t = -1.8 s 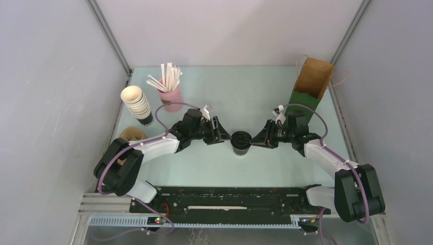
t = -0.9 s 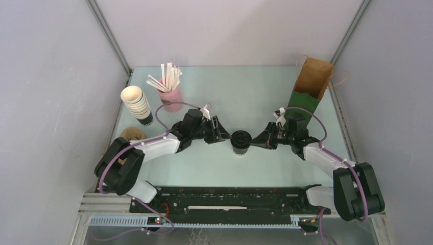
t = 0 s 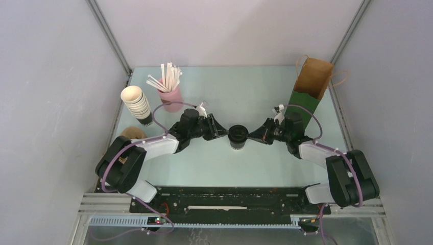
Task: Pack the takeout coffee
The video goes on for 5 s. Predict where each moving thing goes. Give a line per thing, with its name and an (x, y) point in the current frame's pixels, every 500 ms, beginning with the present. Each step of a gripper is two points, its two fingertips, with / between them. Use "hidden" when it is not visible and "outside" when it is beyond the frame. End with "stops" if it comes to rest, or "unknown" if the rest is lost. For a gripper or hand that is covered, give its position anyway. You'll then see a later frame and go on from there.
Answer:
black lidded coffee cup: (237, 137) (236, 134) (234, 133) (233, 133) (233, 134) (233, 134) (233, 134) (233, 134) (232, 133) (230, 124) (218, 99)
robot's left gripper: (225, 135)/(228, 134) (224, 134)/(226, 133) (221, 133)/(225, 132) (218, 131)/(224, 130) (212, 129)/(224, 128) (201, 120)/(216, 120) (184, 122)/(200, 124) (184, 125)/(199, 127) (184, 125)/(199, 127) (183, 125)/(199, 127) (177, 127)/(194, 129)
robot's right gripper: (248, 138)/(248, 138) (246, 134)/(246, 134) (243, 129)/(244, 129) (244, 132)/(245, 133) (247, 127)/(251, 129) (239, 131)/(254, 127) (230, 134)/(245, 125) (228, 134)/(242, 125) (229, 134)/(241, 126) (226, 126)/(238, 119) (216, 99)/(228, 92)

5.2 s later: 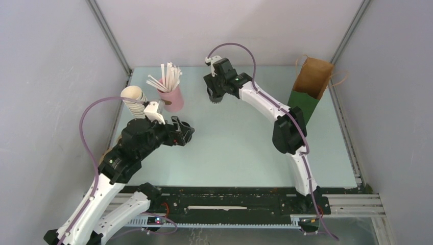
robot's left gripper: (176, 126)/(193, 129) (178, 127)/(195, 130) (178, 128)/(195, 130) (177, 128)/(194, 130) (164, 134)/(182, 134) (132, 134)/(152, 133) (136, 125)/(146, 126) (138, 133)/(145, 133) (138, 131)/(144, 132) stops
robot's right gripper: (212, 92)/(224, 86) (207, 90)/(218, 84) (206, 93)/(218, 85) (204, 94)/(218, 85) (216, 107)/(233, 97) (241, 122)/(258, 114) stops

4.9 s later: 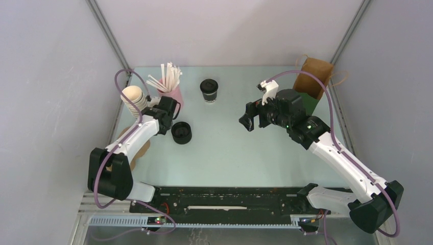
brown pulp cup carrier: (130, 149) (130, 149) (128, 152) (134, 152) (145, 146) stops
stack of pulp cup carriers: (131, 152) (131, 152) (129, 154) (135, 154) (145, 148) stops
robot's left gripper: (139, 133)/(142, 133) (140, 133)/(141, 133) (134, 132)/(134, 132) (129, 132)/(129, 132) (126, 126)/(126, 126) (129, 125)/(129, 125) (133, 126)/(133, 126) (136, 126)/(136, 126) (140, 122)/(140, 122) (138, 126)/(138, 126) (141, 128)/(151, 127)
robot's right gripper: (240, 120)/(256, 111) (240, 120)/(256, 111) (238, 121)/(254, 113) (237, 122)/(253, 113) (237, 122)/(252, 113) (209, 131)/(222, 124) (169, 118)/(178, 120) (154, 128)/(164, 125) (158, 130)/(162, 129) (161, 129)/(163, 128) (163, 132)/(165, 131)

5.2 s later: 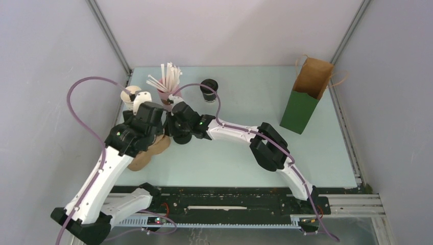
brown pulp cup carrier: (147, 144) (146, 141) (145, 141) (145, 142) (145, 142) (145, 142) (145, 142) (144, 142) (142, 138) (137, 132) (133, 122)
robot's left gripper: (136, 128)/(153, 125) (130, 136)/(140, 130) (132, 131)/(144, 125) (135, 134)/(147, 130) (132, 146)/(143, 138) (135, 147)/(145, 138) (137, 146)/(144, 141) (136, 147)/(142, 141) (133, 145)/(139, 139) (130, 140)/(136, 134) (122, 126)/(129, 120)

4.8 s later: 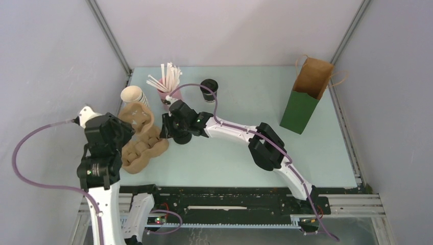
green and brown paper bag: (306, 95) (306, 95) (306, 95) (306, 95) (306, 95) (306, 95) (294, 92) (257, 114) (240, 124) stops
brown pulp cup carrier: (131, 125) (137, 116) (156, 114) (166, 120) (168, 122) (168, 124) (170, 124) (178, 126) (183, 127) (209, 132) (229, 134)
robot's left gripper: (122, 130)/(128, 124) (130, 118)/(137, 113) (159, 113)/(166, 111) (164, 119)/(171, 118) (166, 120)/(173, 120) (166, 121)/(173, 121) (168, 120)/(175, 121) (172, 117)/(178, 120) (179, 121)/(186, 125) (205, 125)/(212, 131) (225, 128)/(230, 135)
robot's right gripper: (160, 136)/(165, 135) (186, 114)/(200, 108) (287, 82)/(310, 83) (312, 80)/(331, 87) (331, 77)/(347, 89) (322, 81)/(331, 86) (304, 81)/(304, 81) (259, 104)/(259, 104) (246, 111)/(246, 111) (243, 112)/(243, 112) (240, 113)/(240, 113)

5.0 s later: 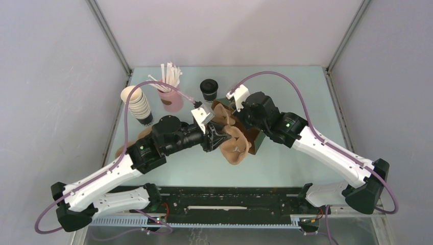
green and brown paper bag: (239, 125) (239, 125) (241, 120) (243, 119) (244, 120) (240, 120) (237, 121) (235, 128) (234, 134) stops
robot's left gripper: (226, 128)/(230, 135) (232, 130)/(235, 136) (229, 132)/(232, 137) (231, 123)/(235, 128) (223, 125)/(228, 129) (224, 120)/(231, 124) (227, 120)/(234, 125) (224, 132)/(231, 136) (229, 131)/(236, 136) (229, 129)/(239, 137) (222, 118)/(240, 129)
robot's right gripper: (240, 113)/(240, 113) (240, 113)/(240, 113) (241, 111)/(241, 111) (242, 112)/(242, 112) (242, 118)/(242, 118) (241, 115)/(241, 115) (237, 113)/(237, 113) (236, 122)/(236, 122) (239, 120)/(239, 120) stops

